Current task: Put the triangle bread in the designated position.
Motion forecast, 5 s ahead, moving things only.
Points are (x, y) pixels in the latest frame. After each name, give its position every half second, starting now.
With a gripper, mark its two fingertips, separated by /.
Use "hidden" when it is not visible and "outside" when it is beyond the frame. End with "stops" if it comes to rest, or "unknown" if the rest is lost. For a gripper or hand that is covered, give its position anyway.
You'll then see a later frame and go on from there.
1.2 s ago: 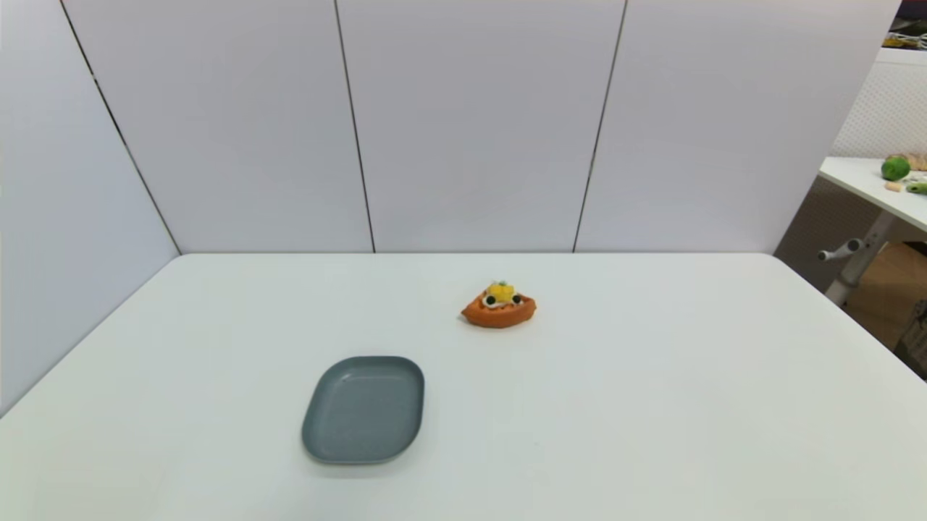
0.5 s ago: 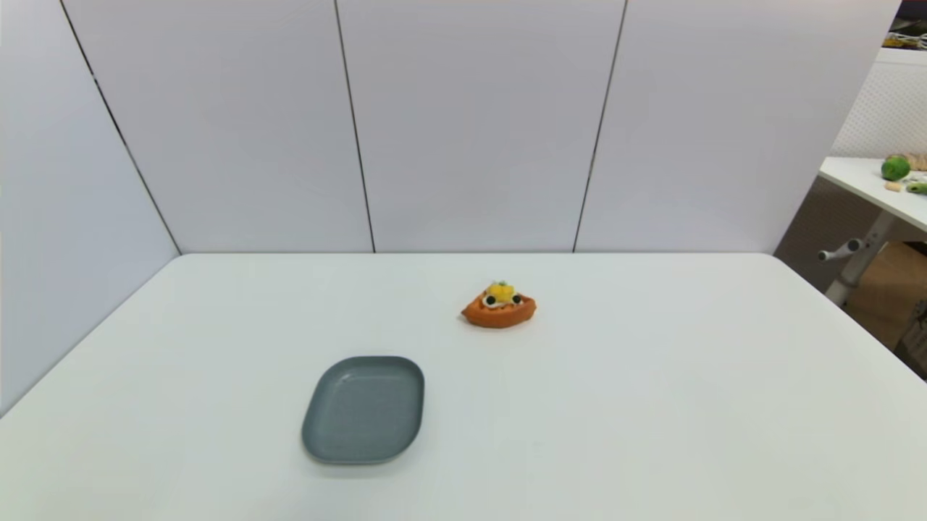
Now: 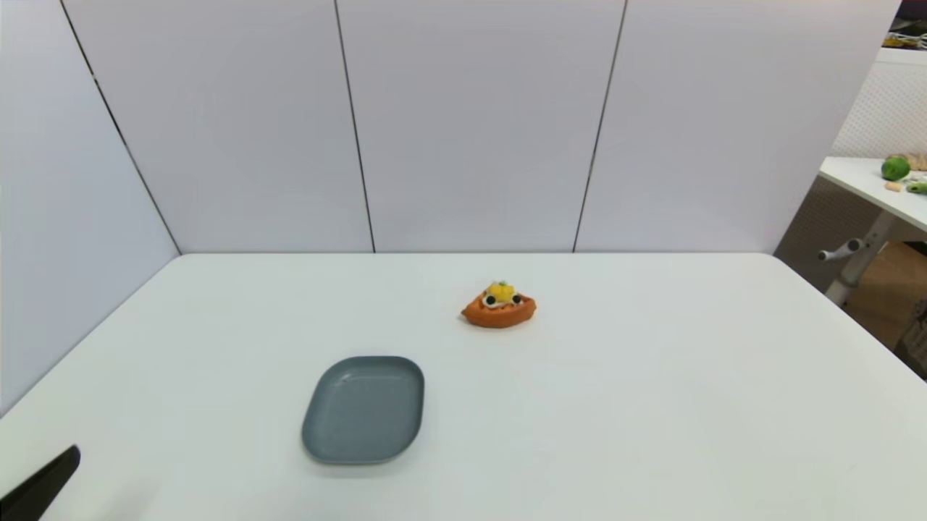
triangle bread with toppings: (498, 305) (498, 305) (498, 305) (498, 305) (498, 305) (495, 301) (448, 275) (366, 238) (306, 287) (252, 341) (258, 376)
robot's left gripper: outside/(66, 462) (238, 212)/(302, 272) (449, 239)/(487, 291) (481, 273)/(516, 317) (487, 292)/(522, 333) (484, 300)/(500, 319) (467, 264)/(483, 281) (356, 233)/(376, 248) (233, 302)/(258, 316) (224, 346)/(251, 359) (232, 380)/(258, 393)

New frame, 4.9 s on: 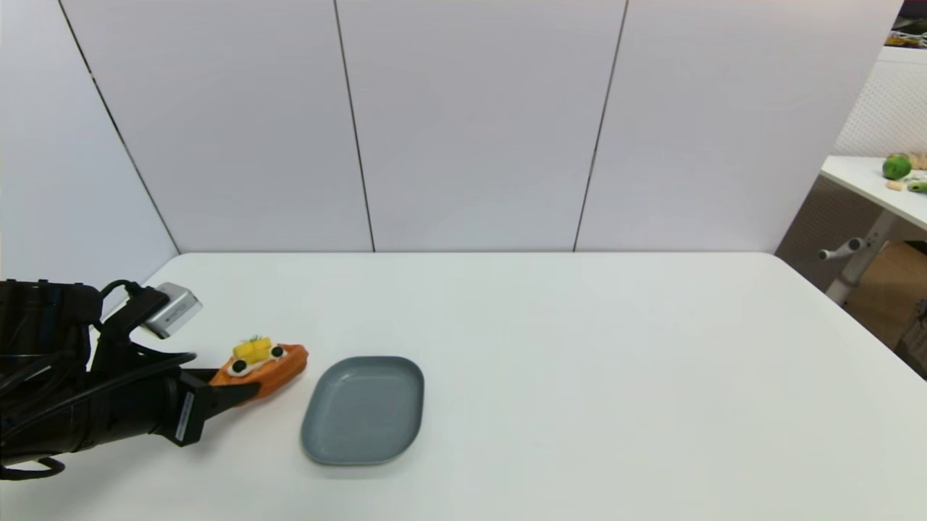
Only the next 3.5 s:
triangle bread with toppings: (258, 372) (259, 402) stops
robot's left gripper: (231, 378)/(257, 390) (224, 392)/(265, 414) (201, 408)/(254, 439) (116, 391)/(192, 433) outside/(69, 509) outside outside outside

